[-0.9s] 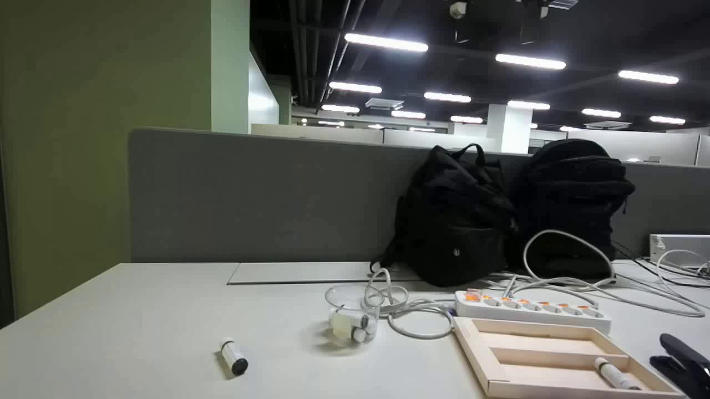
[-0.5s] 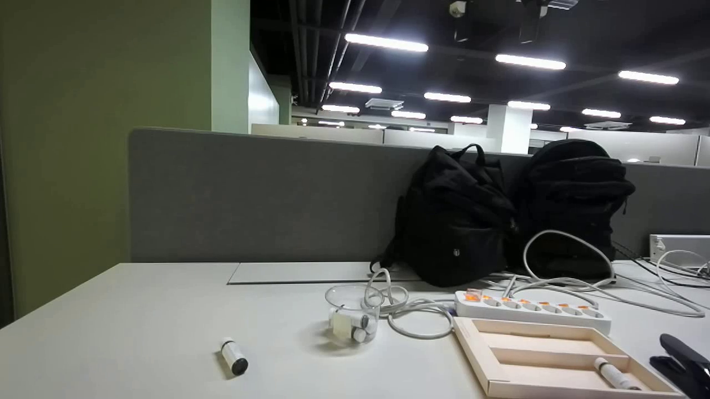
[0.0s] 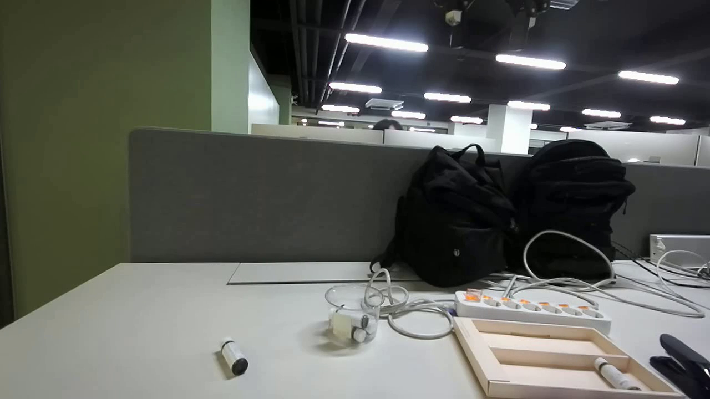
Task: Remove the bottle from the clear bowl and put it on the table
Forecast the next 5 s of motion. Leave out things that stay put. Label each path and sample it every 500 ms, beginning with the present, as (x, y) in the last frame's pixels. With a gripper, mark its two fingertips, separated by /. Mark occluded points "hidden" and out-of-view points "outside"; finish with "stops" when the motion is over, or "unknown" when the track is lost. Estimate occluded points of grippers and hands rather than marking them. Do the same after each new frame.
gripper: (512, 49)/(459, 46) (486, 124)/(454, 124) (472, 155)/(444, 156) (471, 152)/(445, 154) (441, 199)/(420, 203) (406, 260)/(387, 264) (393, 249)/(373, 247) (390, 255)/(370, 253) (375, 266)/(361, 267) (370, 285)/(366, 286) (365, 307)/(362, 308)

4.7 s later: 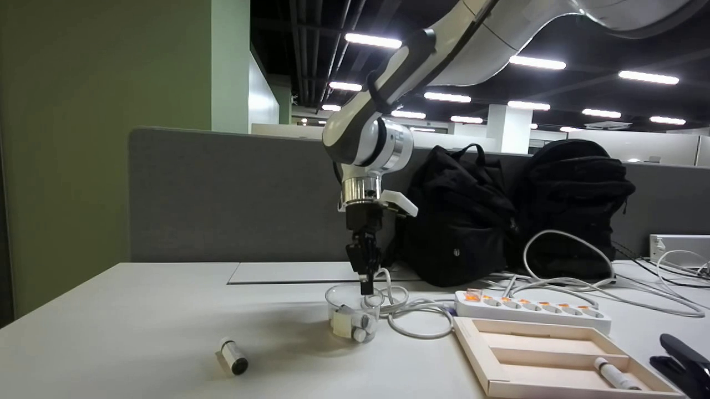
small white bottle with dark base: (352, 316) (352, 313) (352, 311) (353, 308) (354, 307) (355, 305) (346, 276) (345, 241) (337, 271) (327, 318) (321, 318)
clear plastic bowl: (354, 315) (354, 313) (355, 310) (355, 308) (356, 307) (356, 306) (351, 305) (351, 305) (348, 303) stops
small white bottle with grey base: (348, 328) (348, 326) (348, 324) (348, 321) (349, 320) (350, 318) (347, 317) (346, 317) (345, 315) stops
small white bottle: (359, 324) (360, 321) (361, 319) (362, 317) (362, 316) (363, 315) (357, 311) (356, 310) (354, 309) stops
gripper: (368, 294)/(368, 294) (364, 310)/(358, 311) (365, 307)/(354, 310) (363, 310)/(359, 311) (367, 308)/(360, 311) (367, 308)/(363, 310) (361, 282)/(356, 283) (361, 239)/(356, 237) (353, 270)/(349, 267) (344, 322)/(340, 322) (339, 323)/(335, 324)

